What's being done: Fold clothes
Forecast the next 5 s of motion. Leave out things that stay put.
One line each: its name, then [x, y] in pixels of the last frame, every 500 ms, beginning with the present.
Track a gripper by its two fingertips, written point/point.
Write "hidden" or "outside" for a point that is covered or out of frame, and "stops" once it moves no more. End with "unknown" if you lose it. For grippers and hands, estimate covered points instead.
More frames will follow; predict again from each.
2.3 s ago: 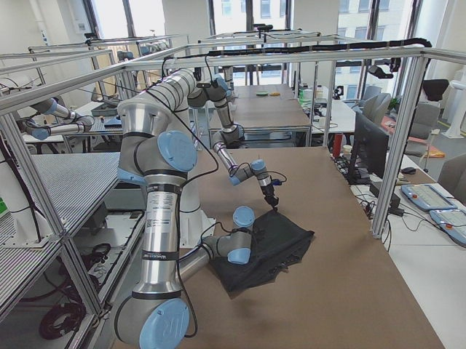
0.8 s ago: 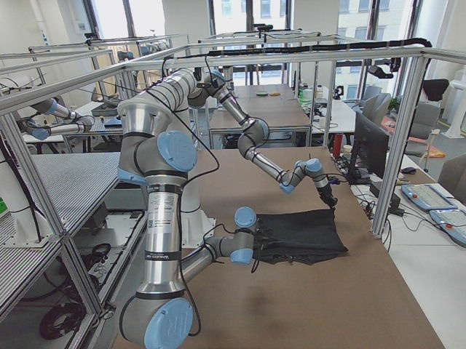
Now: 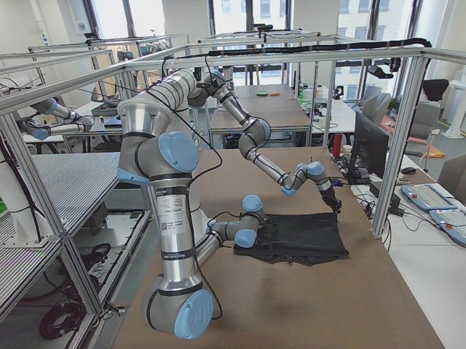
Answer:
left gripper: [250, 233]/[254, 232] [248, 235]/[252, 233] [246, 237]/[249, 234] [244, 239]/[247, 236] [244, 242]/[247, 240] [245, 246]/[248, 243] [240, 246]/[243, 244] [236, 245]/[238, 244] [232, 245]/[234, 244] stops
right gripper: [336, 213]/[340, 212] [334, 206]/[341, 207] [333, 199]/[342, 202] [332, 194]/[342, 197] [330, 195]/[340, 199] stops

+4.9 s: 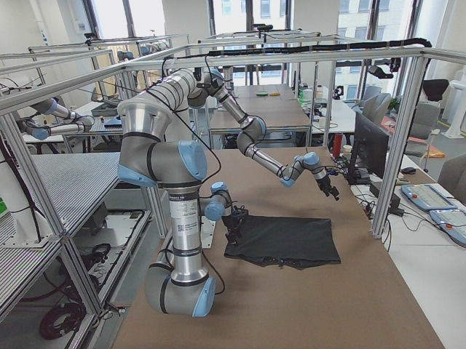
left gripper: [230, 244]/[236, 244] [223, 242]/[229, 242] [220, 244]/[227, 245] [223, 250]/[228, 253] [225, 251]/[229, 253] [227, 251]/[230, 253] [229, 250]/[231, 251] [229, 244]/[231, 245] stops
right gripper: [328, 196]/[338, 200] [327, 198]/[337, 201] [327, 199]/[337, 203] [326, 199]/[336, 203] [326, 200]/[336, 204] [326, 200]/[336, 204] [325, 201]/[335, 204] [318, 202]/[328, 205] [301, 204]/[310, 206] [274, 207]/[282, 208] [248, 210]/[254, 210]

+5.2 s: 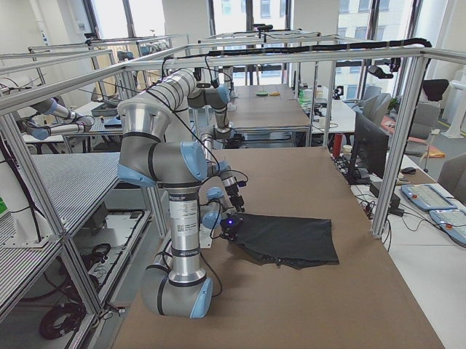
black T-shirt: [284, 241] [284, 241] [284, 241] [284, 241] [283, 240] [281, 239] [283, 238] [293, 237] [302, 239] [309, 241] [309, 241]
left gripper: [229, 241]/[232, 242] [229, 241]/[232, 242] [229, 241]/[232, 242] [230, 241]/[232, 242] [232, 238]/[234, 239] [234, 236]/[236, 236] [242, 233]/[244, 234] [274, 232]/[276, 232] [307, 241]/[309, 240] [339, 253]/[341, 252] [355, 273]/[358, 272]
right gripper: [238, 212]/[244, 211] [238, 212]/[243, 212] [238, 213]/[241, 212] [237, 213]/[240, 212] [238, 207]/[240, 206] [238, 201]/[240, 200] [245, 196]/[248, 195] [279, 193]/[281, 193] [307, 199]/[309, 199] [332, 206]/[334, 205] [335, 192]/[337, 190]

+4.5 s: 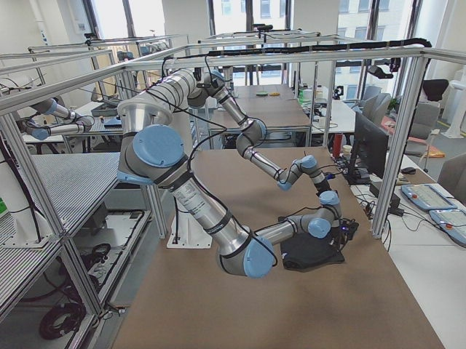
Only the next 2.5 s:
left gripper: [338, 251]/[340, 250] [354, 271]/[357, 270] [370, 292]/[374, 290] outside outside outside
right gripper: [332, 207]/[334, 207] [334, 193]/[337, 191] [337, 178]/[340, 176] [326, 163]/[329, 161] [313, 147]/[316, 145] [299, 131]/[302, 130]

